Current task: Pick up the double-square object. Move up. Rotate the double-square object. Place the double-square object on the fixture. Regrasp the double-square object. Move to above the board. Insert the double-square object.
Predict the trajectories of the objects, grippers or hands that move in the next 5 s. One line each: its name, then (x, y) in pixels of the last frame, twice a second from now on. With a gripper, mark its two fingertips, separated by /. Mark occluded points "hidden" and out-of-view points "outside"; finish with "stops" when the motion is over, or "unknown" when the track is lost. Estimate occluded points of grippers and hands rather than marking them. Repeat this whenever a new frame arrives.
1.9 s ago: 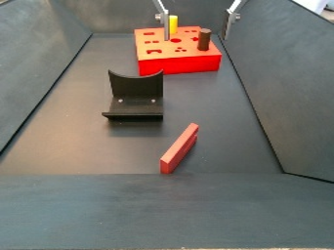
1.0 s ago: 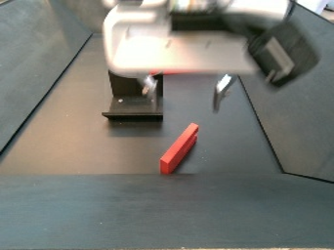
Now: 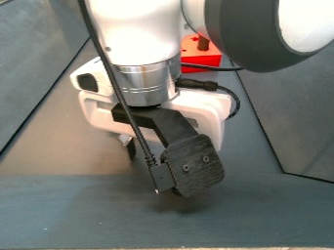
red slotted double-square block: hidden (170, 145) (172, 139) (171, 128) (179, 104) (189, 77) (207, 69) (225, 62) (232, 63) (238, 65) (242, 68)
gripper: (135, 158)/(179, 168) (148, 159)/(168, 164) (148, 155)/(168, 160) (148, 149)/(167, 154) (146, 129)/(167, 135) (171, 92)/(192, 96) (200, 74)/(220, 77) (204, 72)/(223, 77) (206, 70)/(220, 78) (208, 70)/(217, 79) (211, 69)/(213, 79)

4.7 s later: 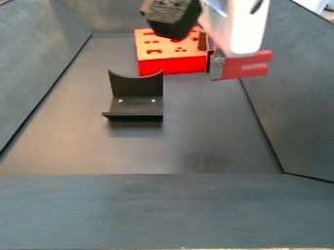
red slotted double-square block: (241, 65) (242, 70) (242, 74) (238, 77) (230, 80) (223, 83) (219, 99) (216, 114) (213, 122) (211, 129) (210, 131)
gripper: (210, 69)/(216, 79) (213, 69)/(212, 79) (216, 70)/(208, 78) (219, 71)/(205, 77) (221, 72)/(203, 76) (223, 74)/(203, 75) (220, 90)/(201, 91) (216, 111)/(198, 111) (223, 114)/(186, 116) (228, 95)/(187, 97) (235, 72)/(191, 75)

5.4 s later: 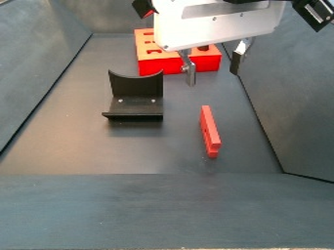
gripper: (231, 74)/(193, 83) (226, 71)/(198, 87) (219, 69)/(205, 89) (212, 69)/(213, 91) (205, 69)/(222, 90) (199, 70)/(228, 89) (194, 72)/(233, 86) (191, 75)/(236, 82) (190, 78)/(235, 79) (190, 88)/(233, 88) (188, 108)/(228, 107)

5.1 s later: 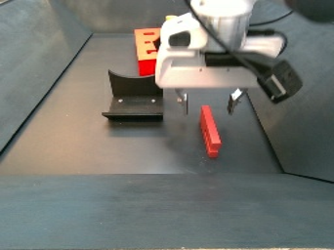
red slotted double-square block: (210, 131) (209, 130) (213, 113) (219, 88) (226, 61) (215, 50) (185, 56) (158, 61) (143, 54) (132, 40) (133, 41)
gripper: (188, 112)/(227, 111) (196, 119)/(213, 119) (198, 103)/(216, 103) (200, 86)/(219, 86) (205, 57)/(226, 57) (201, 44)/(222, 45) (174, 52)/(193, 53) (153, 56)/(171, 57) (131, 48)/(149, 49) (122, 25)/(142, 26) (123, 22)/(143, 23)

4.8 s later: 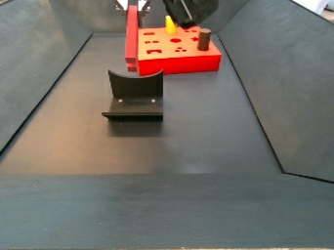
red slotted double-square block: (132, 38) (135, 44) (136, 82) (135, 84) (134, 86) stops
gripper: (124, 23)/(144, 24) (125, 27)/(144, 27) (126, 61)/(144, 60) (126, 67)/(143, 66) (114, 67)/(152, 67) (108, 41)/(150, 40) (105, 16)/(150, 14) (110, 6)/(153, 3) (110, 10)/(153, 5) (109, 12)/(153, 7) (110, 10)/(155, 7)

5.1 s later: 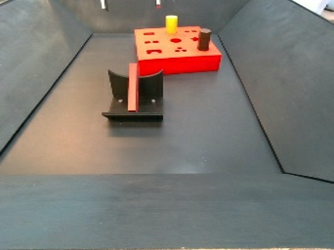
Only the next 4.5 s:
red slotted double-square block: (133, 88) (133, 88) (133, 88) (133, 88) (133, 88) (133, 88) (134, 83) (135, 77) (133, 51) (133, 22)
gripper: (110, 10)/(155, 7) (109, 7)/(156, 5) (108, 7)/(156, 3) (115, 33)/(159, 28) (118, 62)/(159, 58) (120, 82)/(158, 79) (119, 86)/(156, 82) (128, 73)/(145, 72) (125, 48)/(145, 46) (123, 17)/(145, 16)

